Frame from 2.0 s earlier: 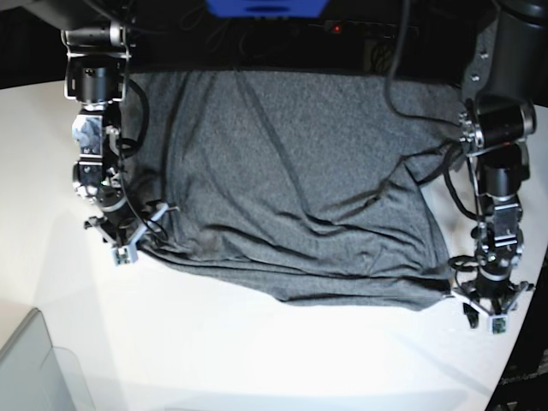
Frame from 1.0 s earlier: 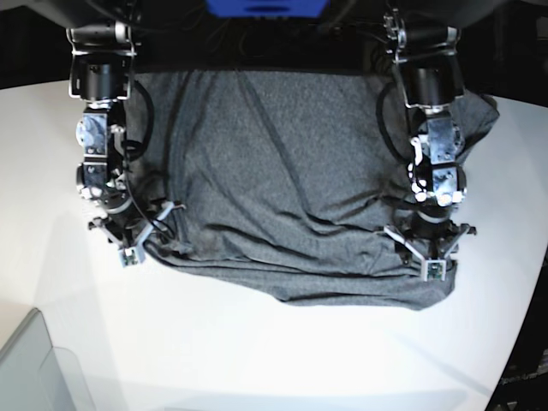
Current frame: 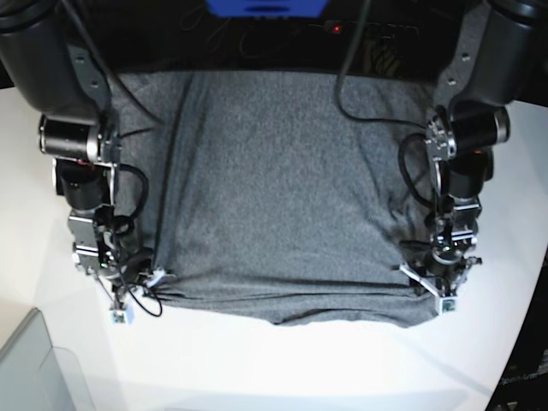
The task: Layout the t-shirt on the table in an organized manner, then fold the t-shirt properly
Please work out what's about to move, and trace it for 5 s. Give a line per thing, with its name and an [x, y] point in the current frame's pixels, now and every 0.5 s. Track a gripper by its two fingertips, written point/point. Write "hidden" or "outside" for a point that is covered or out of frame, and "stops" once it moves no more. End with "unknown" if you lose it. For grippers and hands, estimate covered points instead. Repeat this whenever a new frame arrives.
robot's left gripper: [432, 286]/[414, 288] [434, 290]/[416, 292] [434, 285]/[416, 287] [442, 284]/[424, 285] [445, 276]/[428, 277] [475, 291]/[457, 293] [482, 288]/[464, 291] [498, 202]/[479, 208] [462, 169]/[444, 174] [464, 158]/[447, 163] [485, 144]/[468, 148]
robot's right gripper: [147, 285]/[145, 284] [137, 304]/[134, 303] [124, 282]/[123, 282] [131, 237]/[130, 237] [144, 261]/[143, 261] [150, 284]/[149, 284] [149, 283]/[148, 283] [150, 284]/[149, 283] stops

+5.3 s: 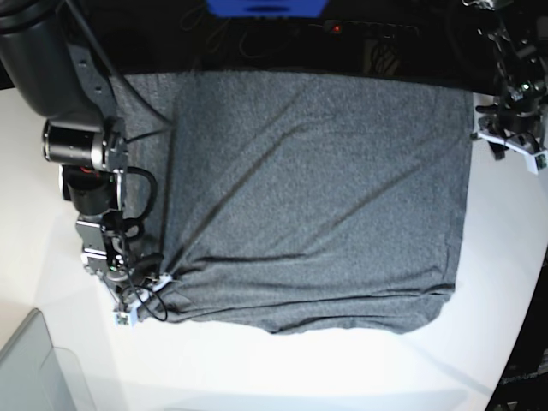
grey t-shirt: [286, 190] [286, 190] [285, 192] [281, 200] [277, 201] [277, 201] [277, 203] [274, 215] [273, 222] stops
robot's left gripper: [510, 151]/[493, 157] [444, 208]/[425, 211] [448, 240]/[430, 243] [445, 273]/[428, 278] [443, 275]/[426, 280] [453, 289]/[434, 293] [447, 197]/[428, 198] [443, 219]/[425, 222] [443, 239]/[424, 241] [441, 242]/[421, 243] [354, 204]/[332, 198]
robot's right gripper: [153, 285]/[152, 285] [153, 285]/[152, 285] [154, 287]/[153, 287] [133, 290]/[131, 289] [114, 303]/[113, 303] [136, 251]/[135, 251] [138, 242]/[137, 242] [128, 273]/[127, 273] [121, 289]/[119, 288] [105, 286]/[104, 285] [129, 211]/[113, 212]

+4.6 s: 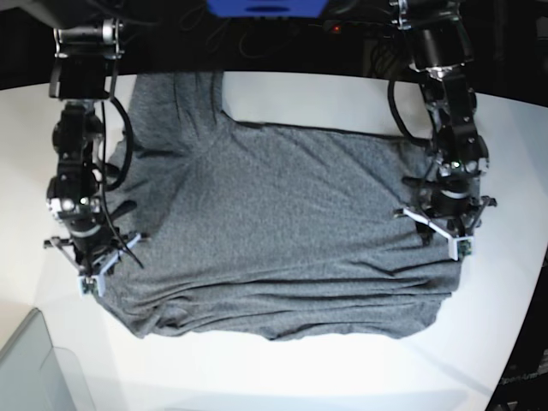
grey t-shirt: [274, 220] [274, 220] [274, 220] [274, 220] [274, 220] [275, 220] [277, 223] [279, 226] stops
robot's left gripper: [443, 240]/[422, 242] [319, 189]/[297, 180] [242, 132]/[218, 114] [230, 116]/[209, 96] [220, 109]/[202, 88] [213, 107]/[211, 105] [241, 159]/[240, 158] [233, 194]/[231, 193] [237, 222]/[236, 221] [270, 251]/[237, 241] [276, 220]/[244, 208]
robot's right gripper: [109, 272]/[108, 272] [129, 202]/[109, 202] [127, 177]/[106, 177] [130, 176]/[109, 175] [130, 172]/[109, 172] [130, 171]/[109, 171] [152, 157]/[131, 160] [192, 119]/[172, 129] [214, 95]/[197, 109] [226, 93]/[207, 109] [204, 110]/[185, 126]

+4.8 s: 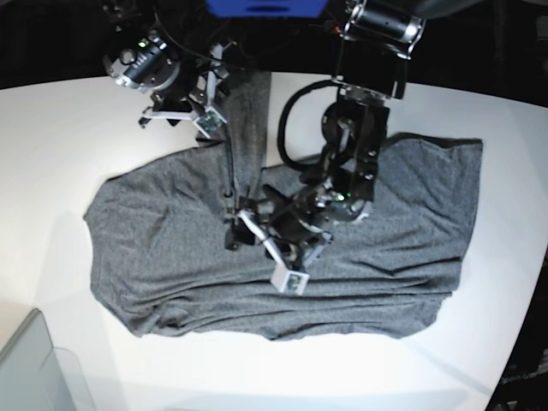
robot's left gripper: [265, 251]/[231, 242] [279, 171]/[251, 149] [260, 140]/[235, 115] [250, 134]/[249, 133] [284, 195]/[283, 194] [271, 264]/[270, 263] [275, 270]/[264, 265] [278, 205]/[241, 183] [282, 129]/[251, 98] [293, 98]/[259, 71] [292, 100]/[257, 79]
robot's right gripper: [224, 92]/[206, 108] [165, 143]/[144, 156] [180, 139]/[158, 150] [180, 128]/[158, 140] [180, 118]/[158, 130] [180, 114]/[159, 126] [180, 113]/[158, 125] [181, 116]/[159, 127] [179, 124]/[157, 135] stops

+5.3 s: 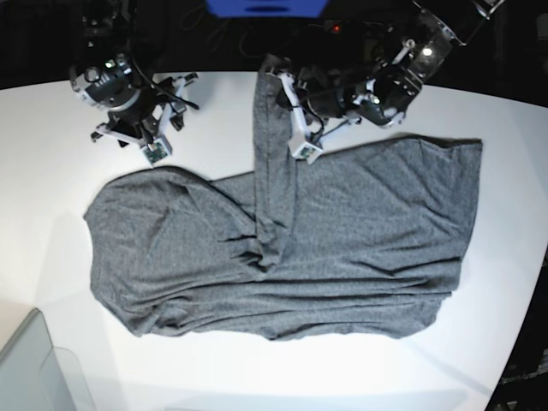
grey t-shirt: [283, 240] [286, 240] [287, 242] [286, 243] [287, 243] [287, 243] [285, 239] [283, 229] [282, 220] [281, 215] [283, 212]
robot's left gripper: [285, 93]/[284, 93] [358, 116]/[357, 116] [433, 148]/[432, 147] [480, 159]/[479, 158] [489, 150]/[488, 150] [488, 152]/[488, 152] [479, 164]/[479, 163] [476, 157]/[476, 156] [471, 121]/[470, 121] [477, 144]/[476, 143] [491, 132]/[490, 132]
robot's right gripper: [179, 123]/[158, 135] [179, 123]/[158, 135] [180, 125]/[158, 136] [190, 155]/[166, 169] [211, 170]/[190, 186] [205, 174]/[200, 177] [166, 168]/[164, 169] [160, 142]/[159, 143] [155, 122]/[154, 123] [164, 98]/[162, 99] [165, 99]/[163, 100]

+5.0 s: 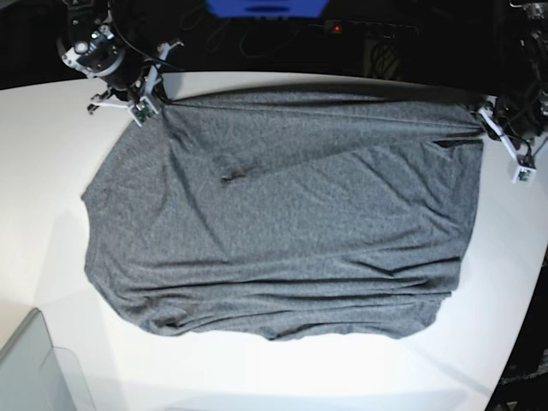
robot's left gripper: [491, 132]/[490, 132] [489, 151]/[485, 151] [507, 149]/[484, 146] [517, 108]/[496, 111] [496, 109]/[474, 112] [500, 106]/[468, 112] [491, 105]/[457, 112] [473, 117]/[457, 120] [469, 118]/[467, 118] [471, 118]/[469, 118] [476, 117]/[474, 117]
robot's right gripper: [165, 99]/[163, 100] [168, 102]/[167, 103] [168, 102]/[166, 103] [172, 104]/[171, 105] [171, 109]/[170, 110] [184, 99]/[161, 114] [188, 103]/[164, 119] [194, 95]/[169, 110] [206, 94]/[181, 111] [200, 99]/[175, 113] [192, 100]/[186, 104]

